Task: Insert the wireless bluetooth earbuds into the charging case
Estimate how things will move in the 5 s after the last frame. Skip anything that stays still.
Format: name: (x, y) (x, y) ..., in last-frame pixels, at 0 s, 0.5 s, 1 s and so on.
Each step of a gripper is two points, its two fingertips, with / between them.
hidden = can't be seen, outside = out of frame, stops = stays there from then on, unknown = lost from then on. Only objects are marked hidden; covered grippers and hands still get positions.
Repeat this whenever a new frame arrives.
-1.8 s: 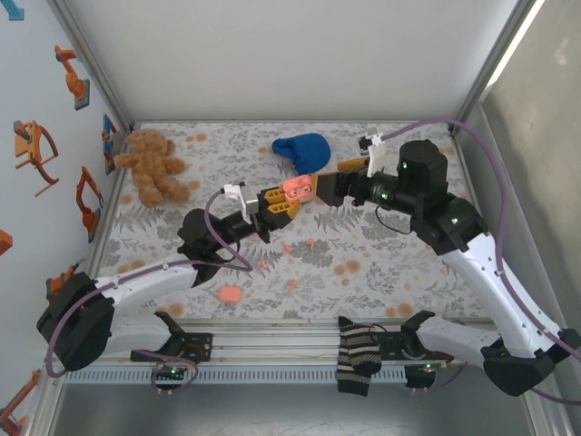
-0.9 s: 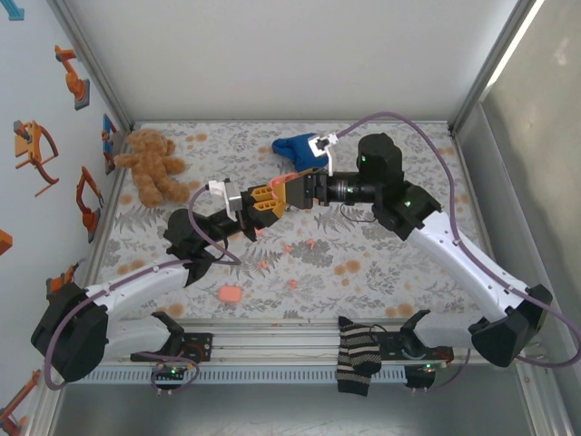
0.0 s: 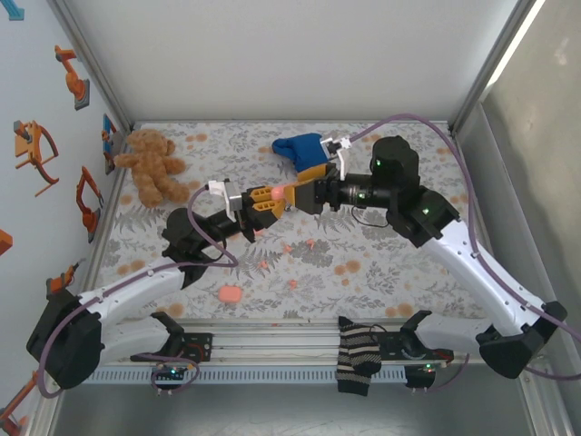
pink charging case: (285, 193) (279, 207) (280, 213) (280, 216) (281, 213) (307, 192) (334, 198) (339, 213) (342, 216) stops
robot's left gripper: (281, 197)/(284, 203) (274, 210)/(276, 218) (275, 217)/(276, 224) (275, 219)/(276, 227) (272, 209)/(277, 231) (233, 202)/(252, 227) (215, 209)/(239, 228) (218, 209)/(242, 228) (220, 209)/(244, 228) (221, 209)/(245, 228) (212, 207)/(240, 224)
robot's right gripper: (286, 191)/(298, 179) (303, 223)/(311, 193) (283, 232)/(284, 209) (284, 224)/(284, 213) (286, 219)/(287, 211) (310, 197)/(313, 192) (335, 201)/(339, 200) (340, 214)/(344, 215) (343, 218)/(347, 219) (344, 218)/(352, 220) (354, 207)/(367, 209)

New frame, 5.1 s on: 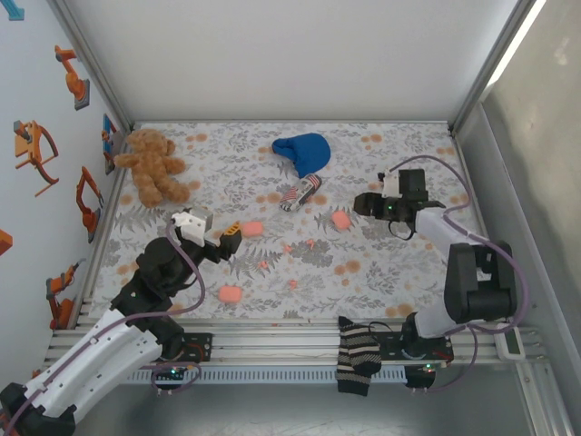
pink charging case: (252, 229) (252, 229) (252, 229) (252, 229) (252, 229) (252, 229) (252, 229) (252, 229) (255, 226) (272, 218) hidden
robot's left gripper: (207, 207)/(236, 222) (180, 213)/(216, 220) (161, 221)/(193, 217) (163, 224)/(193, 217) (164, 224)/(193, 216) (164, 224)/(192, 216) (164, 224)/(192, 216) (164, 224)/(192, 216) (161, 225)/(190, 217) (175, 227)/(202, 222) (215, 214)/(230, 213)
robot's right gripper: (355, 204)/(371, 206) (350, 195)/(370, 192) (298, 208)/(313, 185) (273, 223)/(278, 193) (262, 235)/(262, 207) (259, 239)/(256, 214) (258, 237)/(256, 219) (258, 236)/(256, 224) (260, 235)/(259, 223) (267, 219)/(268, 205) (282, 211)/(285, 196)

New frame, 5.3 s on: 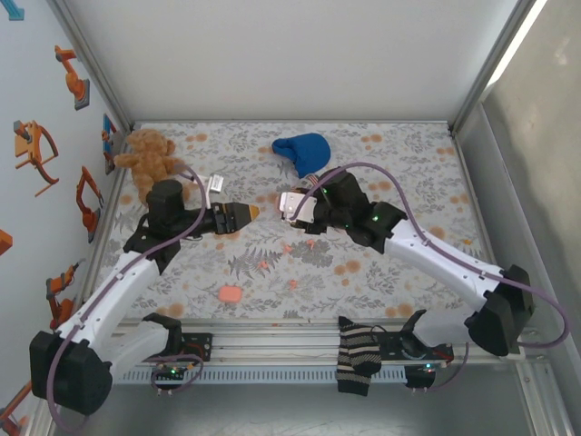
pink charging case: hidden hidden hidden hidden hidden (284, 201) (277, 202) (264, 208) (258, 209) stops
robot's left gripper: (246, 211)/(257, 213) (272, 209)/(280, 212) (286, 212)/(291, 214) (287, 211)/(291, 213) (288, 211)/(290, 212) (284, 203)/(287, 206) (275, 208)/(277, 213) (259, 213)/(262, 221) stops
robot's right gripper: (290, 214)/(293, 199) (292, 215)/(295, 200) (292, 215)/(295, 199) (291, 215)/(294, 200) (291, 215)/(294, 200) (289, 221)/(302, 183) (300, 202)/(324, 166) (283, 212)/(297, 179) (269, 211)/(280, 178) (267, 200)/(281, 167) (266, 195)/(281, 164)

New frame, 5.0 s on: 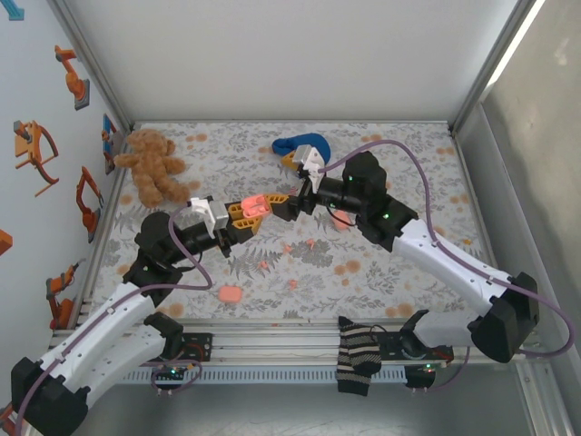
pink charging case: (255, 206) (251, 207) (239, 216) (231, 221) stops
robot's left gripper: (257, 212)/(260, 220) (252, 212)/(256, 220) (240, 220)/(244, 226) (231, 226)/(236, 232) stops
robot's right gripper: (266, 195)/(281, 164) (286, 179)/(313, 149) (307, 179)/(340, 163) (297, 219)/(314, 213) (294, 236)/(308, 230) (283, 245)/(295, 238) (283, 249)/(292, 244) (282, 250)/(289, 245) stops

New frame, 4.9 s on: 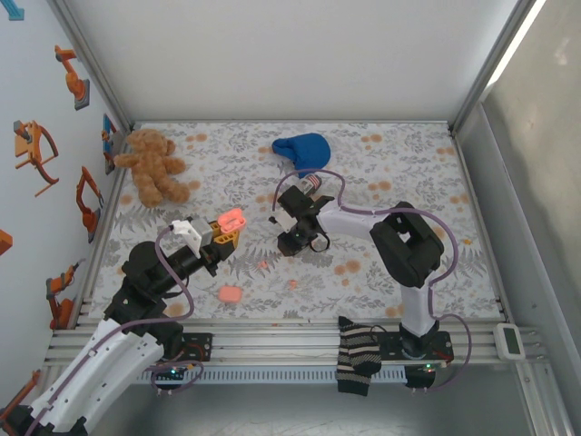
pink charging case: (231, 221) (233, 220) (237, 218) (246, 213) (254, 209) stops
pink earbud: hidden hidden hidden (291, 193) (281, 194) (265, 201) (257, 208) hidden hidden hidden hidden
robot's left gripper: (232, 226)/(237, 232) (232, 226)/(237, 232) (238, 223)/(243, 228) (246, 219)/(250, 225) (257, 214)/(261, 220) stops
robot's right gripper: (283, 251)/(287, 248) (284, 247)/(287, 245) (289, 226)/(293, 223) (293, 201)/(297, 197) (278, 197)/(281, 191) (263, 204)/(266, 198) (258, 207)/(261, 201) (255, 210)/(258, 204) (253, 213)/(255, 205) (250, 216)/(254, 204) (250, 212)/(262, 186)

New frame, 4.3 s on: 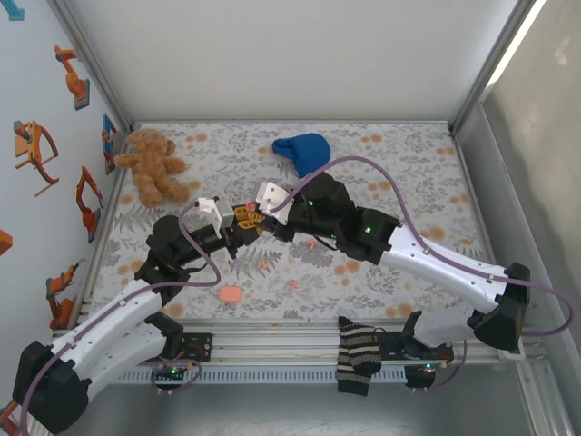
pink charging case: (257, 207) (256, 208) (254, 208) (251, 210) (242, 218) (240, 221) stops
pink earbud: hidden hidden hidden (256, 213) (247, 221) (244, 223) stops
robot's left gripper: (262, 214)/(265, 221) (261, 213)/(264, 220) (259, 212)/(263, 219) (252, 216)/(256, 223) (244, 223)/(248, 230) (240, 226)/(244, 233) stops
robot's right gripper: (251, 214)/(255, 205) (247, 214)/(256, 194) (257, 203)/(277, 171) (299, 182)/(330, 164) (308, 207)/(331, 200) (308, 228)/(325, 225) (304, 239)/(318, 236) (303, 242)/(316, 239) stops

